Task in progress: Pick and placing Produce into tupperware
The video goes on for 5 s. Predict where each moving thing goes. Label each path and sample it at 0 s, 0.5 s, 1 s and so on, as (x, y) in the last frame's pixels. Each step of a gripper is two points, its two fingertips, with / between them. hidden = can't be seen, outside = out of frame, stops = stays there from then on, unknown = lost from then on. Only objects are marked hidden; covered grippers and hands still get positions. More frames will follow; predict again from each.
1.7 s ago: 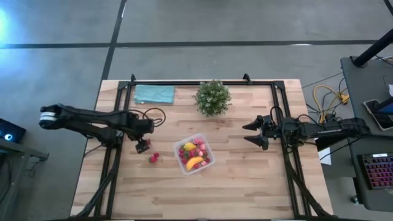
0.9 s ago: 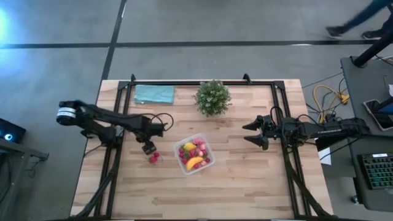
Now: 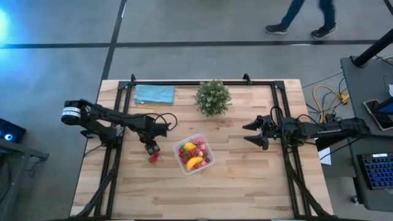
robot's left gripper: (149, 140)/(152, 146) (153, 140)/(154, 144) (174, 133)/(176, 137) (192, 147)/(194, 151) (181, 148)/(185, 156) (157, 142)/(161, 151) (159, 148)/(161, 157) (157, 148)/(159, 157) (156, 149)/(158, 157) stops

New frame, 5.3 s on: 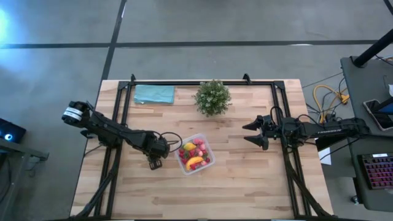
red cherry: hidden hidden (175, 149) hidden hidden hidden (183, 153) stops
robot's left gripper: (158, 152)/(159, 155) (163, 152)/(164, 155) (171, 148)/(171, 151) (187, 148)/(189, 152) (167, 146)/(169, 156) (151, 153)/(152, 164) (150, 152)/(150, 163) (154, 154)/(154, 164) (153, 154)/(153, 164) stops

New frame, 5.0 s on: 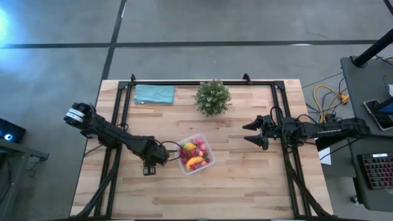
robot's left gripper: (154, 157)/(154, 162) (159, 154)/(159, 159) (174, 144)/(175, 149) (186, 143)/(187, 148) (184, 142)/(187, 150) (183, 140)/(187, 151) (182, 139)/(187, 148) (188, 127)/(191, 138) (173, 122)/(174, 132) (158, 118)/(158, 127) (148, 116)/(148, 126)

